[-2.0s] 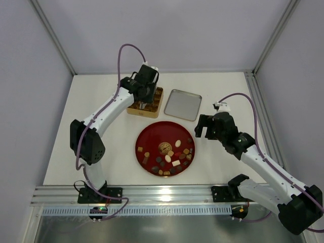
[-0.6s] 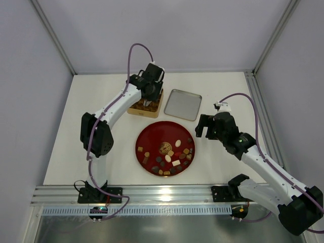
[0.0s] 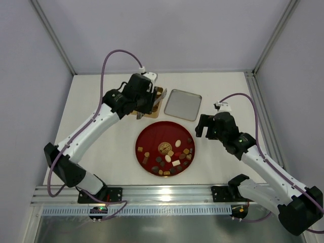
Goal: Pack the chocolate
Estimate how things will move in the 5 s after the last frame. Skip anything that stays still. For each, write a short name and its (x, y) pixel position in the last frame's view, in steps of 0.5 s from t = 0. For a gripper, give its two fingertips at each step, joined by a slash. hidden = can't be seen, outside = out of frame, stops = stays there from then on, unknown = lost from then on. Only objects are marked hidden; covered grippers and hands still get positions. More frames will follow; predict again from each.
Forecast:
metal tongs: (152, 103) (157, 127) (163, 150) (165, 152) (167, 152) (168, 152) (167, 150) (157, 130) (143, 105) (135, 96) (133, 94)
robot's left gripper: (145, 106)/(152, 108) (150, 142)/(157, 146) (157, 149)/(164, 153) (160, 152)/(166, 156) (163, 153)/(169, 156) (163, 152)/(167, 155) (163, 150)/(167, 153) (158, 144)/(162, 146) (140, 111)/(144, 112) (133, 101)/(137, 101) (130, 98)/(134, 98)

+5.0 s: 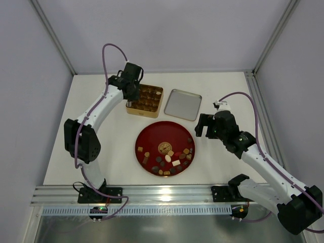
metal tongs: (133, 94) (133, 95) (133, 95) (133, 95) (133, 95) (133, 94) (150, 113) (162, 130) (172, 142) (175, 144) (177, 145)
robot's left gripper: (130, 98)/(134, 98) (130, 99)/(134, 99) (129, 99)/(134, 99) (129, 99)/(134, 100) (128, 99)/(134, 100) (129, 99)/(135, 99) (145, 113)/(151, 115) (158, 137)/(164, 139) (167, 145)/(172, 148) (171, 146)/(176, 150) (171, 147)/(176, 150)

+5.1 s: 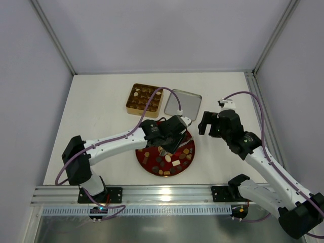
metal tongs: (177, 145) (177, 146) (176, 145) (170, 142) (172, 142) (174, 143) (175, 143) (176, 143) (176, 143) (165, 132) (148, 115)
robot's left gripper: (171, 147)/(176, 150) (172, 147)/(177, 150) (172, 146)/(176, 149) (166, 143)/(171, 147) (167, 143)/(173, 147) (170, 143)/(176, 147) (171, 144)/(176, 148) (172, 145)/(176, 148) (171, 143)/(175, 146) (163, 135)/(166, 137) (137, 116)/(141, 117)

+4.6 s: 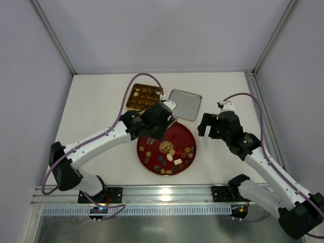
metal tongs: (163, 130) (144, 111) (135, 98) (136, 97) (136, 97) (136, 98) (136, 98) (116, 93) (104, 96) (101, 106) (101, 112)
robot's left gripper: (159, 132)/(163, 134) (133, 112)/(138, 113) (132, 102)/(136, 102) (134, 101)/(138, 102) (134, 101)/(138, 102) (134, 102)/(138, 103) (133, 103)/(138, 104) (127, 99)/(133, 100) (98, 105)/(104, 103) (97, 113)/(106, 111) (97, 121)/(110, 117)

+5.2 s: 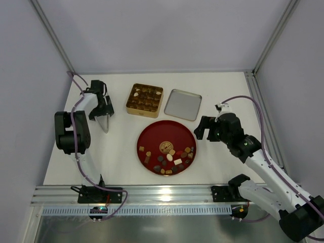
square silver tin lid: (183, 105) (183, 105) (183, 105) (183, 105) (183, 105) (184, 105) (188, 107) (191, 109) (193, 108) (194, 108) (191, 109)
robot's left gripper: (96, 120)/(110, 116) (94, 104)/(110, 99) (129, 105)/(144, 103) (144, 105)/(158, 104) (155, 106)/(168, 105) (163, 105)/(175, 104) (165, 107)/(176, 106) (168, 107)/(179, 106) (170, 108)/(182, 108) (171, 111)/(183, 110) (175, 109)/(185, 108)
robot's right gripper: (195, 131)/(212, 131) (191, 111)/(207, 114) (196, 103)/(203, 105) (198, 106)/(205, 108) (199, 109)/(203, 110) (200, 109)/(200, 109) (204, 111)/(205, 111) (206, 113)/(206, 113) (209, 110)/(210, 110) (210, 111)/(210, 112) (208, 113)/(208, 113)

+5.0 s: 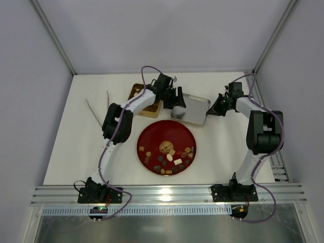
square silver tin lid: (191, 109) (192, 107) (191, 105) (189, 106) (184, 110) stops
robot's left gripper: (176, 109)/(186, 107) (181, 107)/(185, 106) (183, 103)/(184, 102) (181, 104)/(182, 104) (175, 108)/(176, 107) (174, 110)/(175, 110) (174, 111)/(175, 110) (173, 110)/(174, 109) (172, 110)/(173, 109) (167, 112)/(176, 102) (150, 91)/(159, 80)
robot's right gripper: (207, 113)/(208, 113) (207, 113)/(208, 113) (205, 114)/(205, 114) (197, 109)/(208, 112) (182, 117)/(195, 111) (173, 128)/(182, 118) (176, 124)/(182, 115) (176, 124)/(181, 116) (178, 118)/(179, 117) stops

